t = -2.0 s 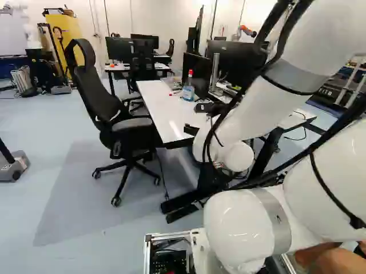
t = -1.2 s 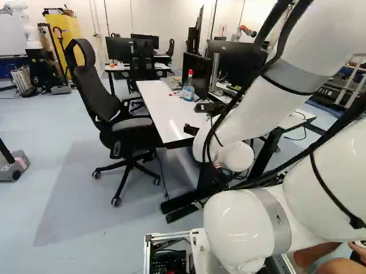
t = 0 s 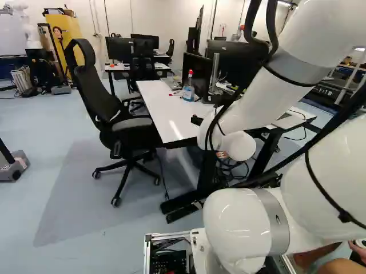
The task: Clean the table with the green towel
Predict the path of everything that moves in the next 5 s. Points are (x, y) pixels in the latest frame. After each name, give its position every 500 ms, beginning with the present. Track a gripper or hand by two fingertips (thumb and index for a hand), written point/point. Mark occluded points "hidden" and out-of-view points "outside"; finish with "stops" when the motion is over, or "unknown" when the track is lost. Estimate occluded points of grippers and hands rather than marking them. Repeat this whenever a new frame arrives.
robot's right gripper: (196, 116)/(220, 117) (203, 111)/(228, 113) (211, 106)/(236, 109) (215, 105)/(240, 109) (213, 105)/(236, 108) (213, 105)/(235, 108) (215, 106)/(236, 109) (216, 107)/(237, 110) (216, 108)/(237, 111) (215, 110)/(235, 113) (215, 112)/(235, 115)

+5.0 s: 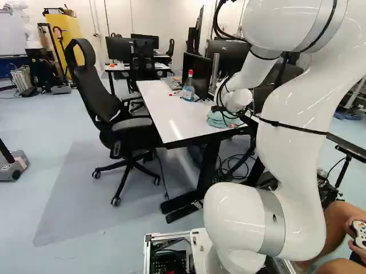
green towel: (223, 119) (223, 119) (223, 119) (223, 119) (223, 119) (223, 119) (223, 118) (221, 116) (217, 112) (212, 109) (206, 108)
robot's right gripper: (215, 112)/(235, 115) (213, 113)/(233, 115) (214, 115)/(234, 116) (215, 117)/(235, 118) (215, 117)/(235, 118) (220, 118)/(227, 118) (222, 118)/(225, 118) (221, 113)/(225, 114) (217, 108)/(220, 108) (212, 105)/(215, 105) (206, 104)/(209, 104)

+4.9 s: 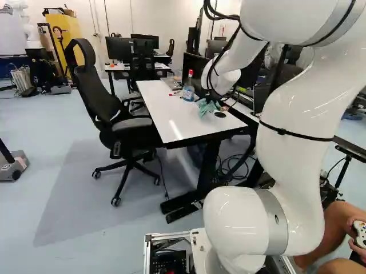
green towel: (207, 107) (200, 108) (193, 109) (187, 109) (181, 109) (178, 110) (177, 110) (177, 110) (177, 111) stops
robot's right gripper: (207, 104)/(210, 104) (201, 105)/(204, 105) (194, 106)/(197, 106) (187, 106)/(190, 106) (181, 105)/(184, 105) (178, 106)/(181, 106) (177, 106)/(181, 106) (177, 107)/(180, 107) (177, 107)/(180, 107) (178, 110)/(181, 110) (178, 112)/(181, 112)

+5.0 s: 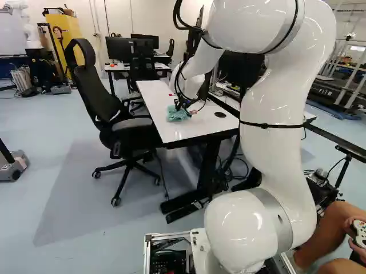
green towel: (178, 114) (178, 115) (178, 115) (178, 115) (178, 115) (175, 115) (170, 114) (164, 116) (162, 119) (166, 122) (173, 123)
robot's right gripper: (178, 112)/(181, 112) (178, 114)/(181, 114) (178, 115)/(182, 115) (179, 116)/(182, 115) (179, 115)/(182, 115) (176, 115)/(179, 114) (169, 113)/(172, 113) (162, 114)/(165, 114) (160, 118)/(164, 118) (166, 121)/(169, 121) (174, 122)/(177, 122)

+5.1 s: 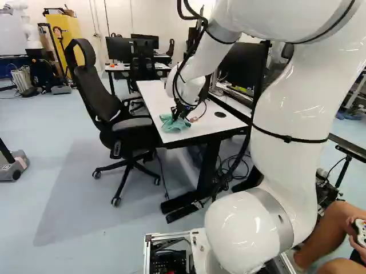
green towel: (174, 123) (180, 120) (176, 118) (173, 115) (168, 116) (163, 117) (165, 120) (172, 121) (177, 120) stops
robot's right gripper: (175, 122)/(179, 122) (180, 119)/(184, 119) (179, 116)/(182, 115) (173, 113)/(176, 113) (165, 113)/(168, 112) (161, 115)/(164, 115) (165, 119)/(168, 118) (173, 120)/(176, 120) (178, 119)/(181, 118) stops

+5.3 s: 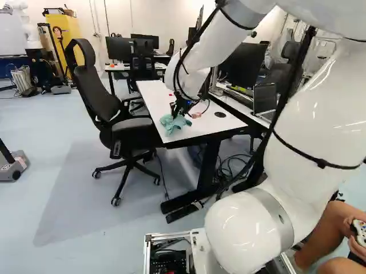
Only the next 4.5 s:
green towel: (175, 124) (177, 128) (179, 127) (187, 124) (194, 120) (200, 118) (208, 116) (215, 115) (221, 115) (225, 115)
human hand on the left: (363, 240)/(350, 237) (354, 235)/(341, 228) (350, 231)/(337, 225) (351, 233)/(337, 228) (351, 234)/(337, 229) (348, 231)/(335, 228) (348, 227)/(335, 224) (348, 227)/(335, 224) (350, 234)/(336, 230) (353, 243)/(338, 239)
human hand on the right: (363, 223)/(349, 222) (360, 221)/(341, 215) (356, 218)/(336, 214) (356, 219)/(335, 214) (355, 220)/(335, 215) (353, 218)/(334, 213) (354, 215)/(336, 210) (353, 217)/(336, 210) (351, 217)/(335, 215) (349, 220)/(335, 221)
robot's right gripper: (174, 120)/(178, 120) (176, 123)/(180, 123) (178, 122)/(182, 122) (186, 120)/(190, 120) (194, 117)/(197, 117) (200, 114)/(204, 115) (208, 113)/(211, 114) (215, 112)/(218, 113) (222, 111)/(225, 112) (224, 111)/(227, 112)

